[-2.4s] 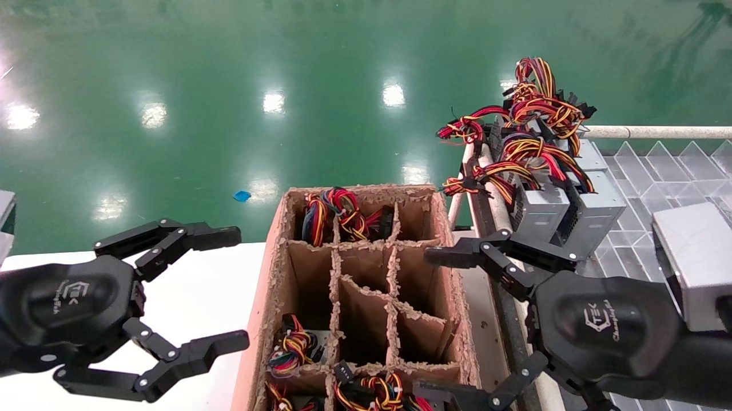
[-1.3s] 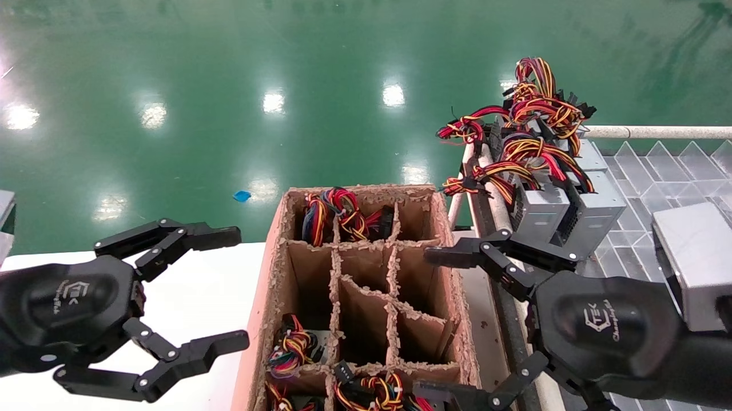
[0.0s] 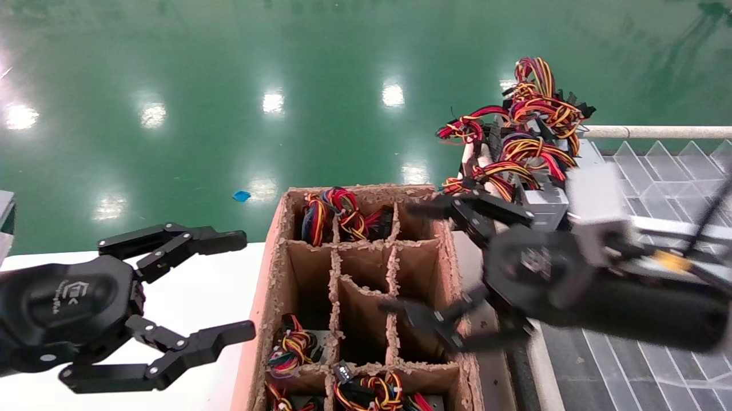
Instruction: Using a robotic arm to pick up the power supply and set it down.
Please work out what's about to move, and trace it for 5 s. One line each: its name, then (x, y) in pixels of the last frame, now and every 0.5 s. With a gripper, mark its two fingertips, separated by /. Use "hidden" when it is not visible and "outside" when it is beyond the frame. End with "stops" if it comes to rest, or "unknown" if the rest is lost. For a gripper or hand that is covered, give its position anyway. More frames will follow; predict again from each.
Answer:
grey power supply with coloured cables: (360, 225) (360, 225) (360, 225) (360, 225) (360, 224) (362, 221) (384, 204) (477, 163) (570, 122) (614, 168) (646, 236)
robot's left gripper: (248, 328)/(243, 236) (258, 308)/(253, 248) (263, 286)/(261, 266) (263, 278)/(262, 273) stops
robot's right gripper: (394, 293)/(413, 221) (346, 244)/(365, 192) (339, 217)/(358, 172) (339, 213)/(356, 178) (341, 212)/(349, 193) (348, 203)/(350, 197) (348, 145)/(349, 142) (405, 19)/(407, 14) outside (715, 105)/(718, 99) outside

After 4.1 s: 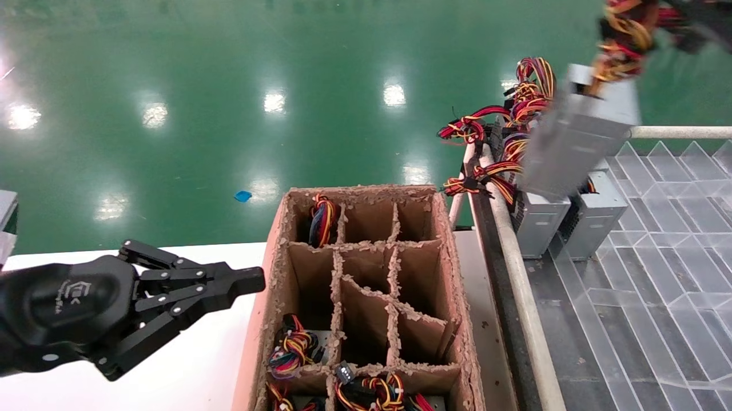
grey power supply with coloured cables: (589, 114) (621, 182) (652, 249) (658, 284) (624, 269) (593, 254) (567, 237) (554, 233) stops
robot's right gripper: outside (727, 132)/(730, 126) outside outside (713, 195)/(715, 190) (621, 135)/(624, 131) (580, 135)/(582, 131) (546, 155)/(548, 152) (543, 157)/(546, 152) (523, 148)/(535, 127) (495, 173)/(518, 126)

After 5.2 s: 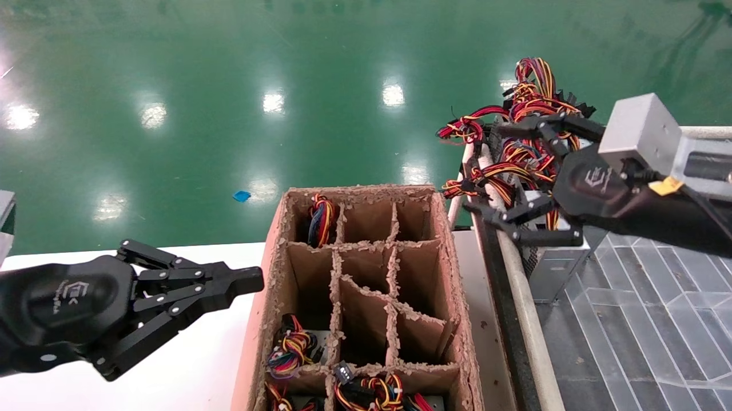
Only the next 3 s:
robot's left gripper: (263, 278)/(262, 273) (263, 279)/(262, 272) (262, 290)/(260, 262) (255, 315)/(250, 244) (246, 331)/(240, 234) stops
robot's right gripper: (482, 195)/(506, 141) (456, 246)/(478, 181) (440, 300)/(455, 222) (436, 366)/(442, 267) (438, 383)/(441, 277) (437, 378)/(441, 274) (437, 376)/(441, 273)

